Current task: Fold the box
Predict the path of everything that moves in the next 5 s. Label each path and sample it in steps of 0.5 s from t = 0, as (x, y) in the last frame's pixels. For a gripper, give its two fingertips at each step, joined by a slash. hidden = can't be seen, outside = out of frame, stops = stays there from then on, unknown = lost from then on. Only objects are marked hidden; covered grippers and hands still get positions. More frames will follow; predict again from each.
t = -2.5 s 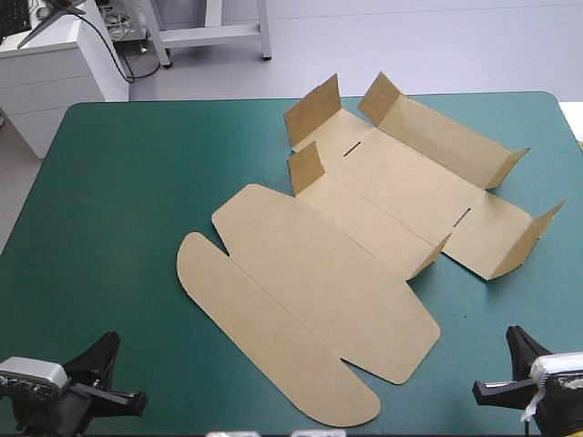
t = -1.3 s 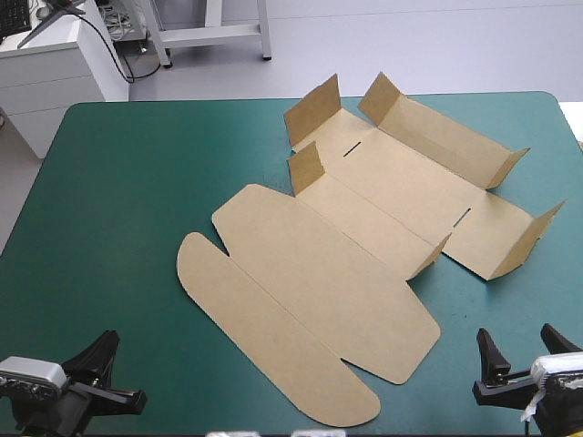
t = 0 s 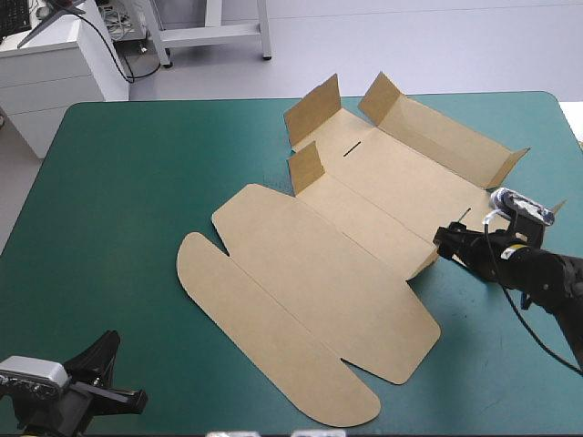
brown cardboard box: (359, 240) (359, 240) (359, 240) (360, 242) (345, 250) (299, 267) (323, 273) (315, 284) stops
left gripper: (110, 330)/(117, 331) (110, 330)/(116, 331) (109, 330)/(116, 330) (109, 330)/(116, 330) (109, 330)/(116, 330) (109, 330)/(116, 330) (109, 330)/(116, 330) (109, 330)/(116, 330) (106, 330)/(118, 331) (101, 330)/(123, 332) (91, 322)/(132, 325)
right gripper: (440, 248)/(465, 237) (438, 253)/(452, 248) (436, 258)/(441, 256) (430, 256)/(435, 256) (417, 232)/(423, 233) (360, 213)/(364, 214) (333, 202)/(334, 199) (310, 199)/(310, 195) (307, 201)/(314, 181) (308, 193)/(327, 169) (350, 196)/(369, 179)

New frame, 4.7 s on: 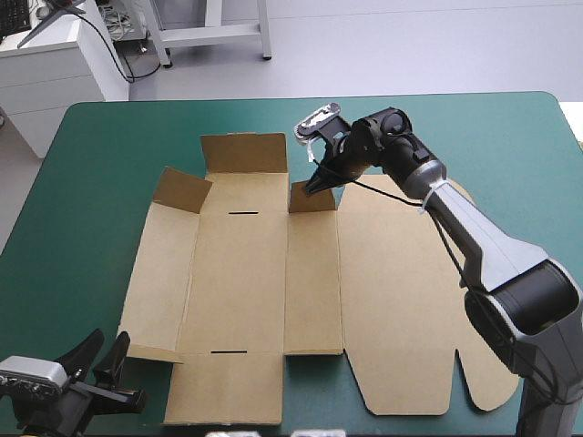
left gripper: (98, 330)/(126, 332) (87, 307)/(135, 310) (97, 259)/(137, 261) (134, 259)/(151, 267) (150, 275)/(162, 278) (166, 290)/(173, 289) (172, 304)/(177, 302) (166, 316)/(171, 315) (150, 279)/(154, 279) (186, 205)/(190, 208) (220, 186)/(223, 190)
right gripper: (308, 189)/(332, 164) (388, 209)/(404, 198) (473, 258)/(480, 256) (498, 300)/(505, 297) (495, 304)/(503, 301) (492, 309)/(500, 306) stops

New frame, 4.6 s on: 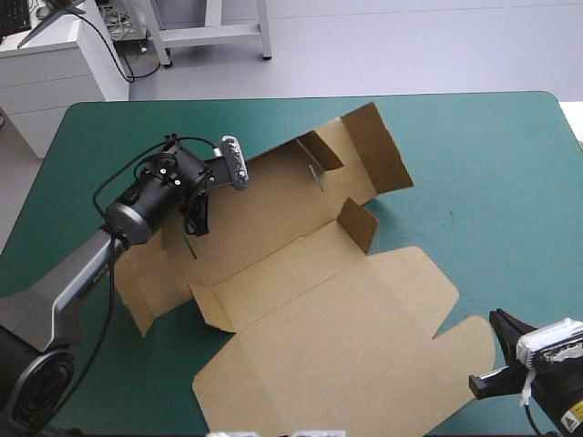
brown cardboard box: (312, 287) (317, 297) (321, 306) (324, 309) (324, 310) (324, 310) (324, 310) (324, 310) (322, 311) stops
left gripper: (198, 188)/(201, 190) (227, 186)/(229, 189) (251, 186)/(253, 190) (253, 195)/(255, 200) (254, 199)/(256, 204) stops
right gripper: (491, 311)/(499, 309) (491, 311)/(499, 309) (489, 312)/(501, 308) (477, 319)/(511, 306) (468, 294)/(520, 284) (452, 230)/(505, 225) (450, 180)/(498, 180) (460, 173)/(504, 180) (457, 190)/(501, 199) (438, 236)/(469, 244) (411, 259)/(438, 272)

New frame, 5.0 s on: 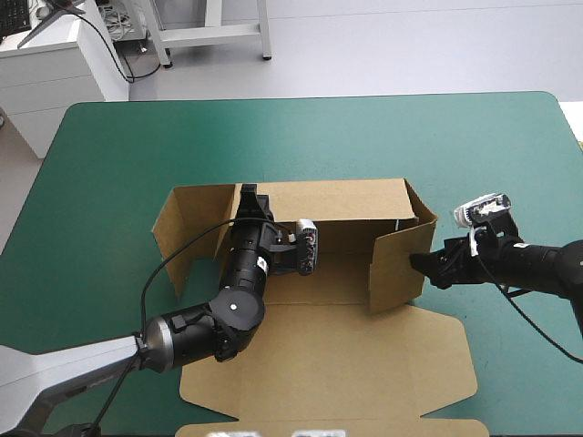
brown cardboard box: (319, 312) (318, 312) (312, 314) (312, 315) (321, 305) (328, 283) (318, 276) (315, 278) (313, 281) (323, 286) (329, 288)
left gripper: (254, 200)/(256, 205) (254, 200)/(256, 205) (250, 199)/(251, 204) (254, 192)/(254, 213) (263, 188)/(260, 220) (278, 199)/(274, 230) (277, 194)/(284, 220) (204, 153)/(216, 168) (127, 181)/(132, 189) (110, 207)/(114, 214) (109, 206)/(113, 212)
right gripper: (410, 259)/(437, 273) (377, 262)/(410, 259) (391, 256)/(404, 253) (391, 254)/(404, 251) (396, 240)/(407, 238) (399, 215)/(411, 213) (395, 204)/(406, 203) (394, 205)/(404, 204) (392, 207)/(403, 206) (390, 202)/(401, 200) (401, 197)/(411, 197)

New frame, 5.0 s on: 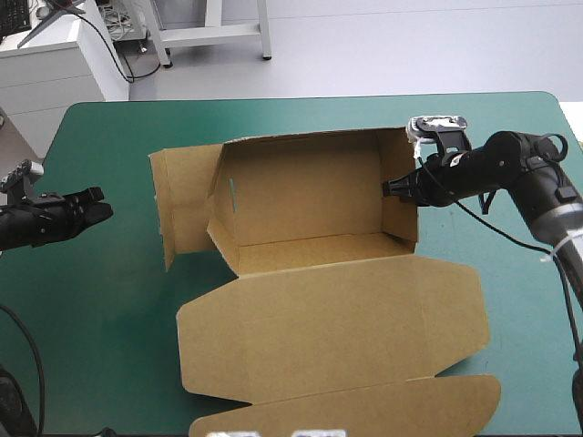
brown cardboard box: (328, 288) (344, 304) (346, 302) (346, 302) (345, 301) (345, 301) (345, 301) (344, 301) (326, 281) (308, 262) (313, 257)
left gripper: (109, 206)/(113, 212) (110, 203)/(114, 209) (110, 203)/(114, 209) (110, 203)/(114, 209) (110, 203)/(114, 209) (108, 201)/(112, 208) (106, 199)/(110, 206) (104, 198)/(108, 204) (106, 202)/(109, 209) (108, 207)/(111, 213) (138, 204)/(141, 211)
right gripper: (401, 196)/(411, 196) (411, 227)/(422, 226) (403, 216)/(420, 214) (399, 198)/(428, 195) (395, 181)/(435, 177) (394, 192)/(433, 189) (393, 204)/(430, 201) (392, 214)/(428, 211) (396, 196)/(421, 193) (399, 177)/(414, 175) (402, 168)/(412, 167)

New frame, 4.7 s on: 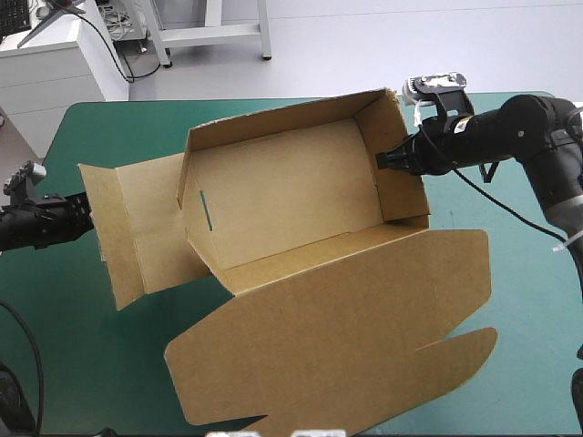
brown cardboard box: (301, 255) (320, 259) (339, 262) (346, 264) (345, 264) (346, 267) (331, 267) (323, 277) (316, 289) (311, 298) (310, 300)
left gripper: (108, 208)/(112, 215) (156, 201)/(159, 209) (204, 194)/(205, 203) (228, 188)/(229, 197) (234, 182)/(235, 191) (241, 206)/(256, 203) (214, 207)/(240, 201) (214, 210)/(236, 206) (217, 215)/(233, 213) (222, 217)/(233, 217) (230, 211)/(244, 212)
right gripper: (401, 170)/(411, 168) (403, 167)/(413, 165) (405, 163)/(415, 162) (407, 162)/(417, 161) (408, 163)/(418, 162) (397, 168)/(407, 166) (384, 169)/(394, 167) (381, 181)/(391, 179) (380, 193)/(390, 192) (379, 205)/(390, 204) (377, 210)/(394, 208)

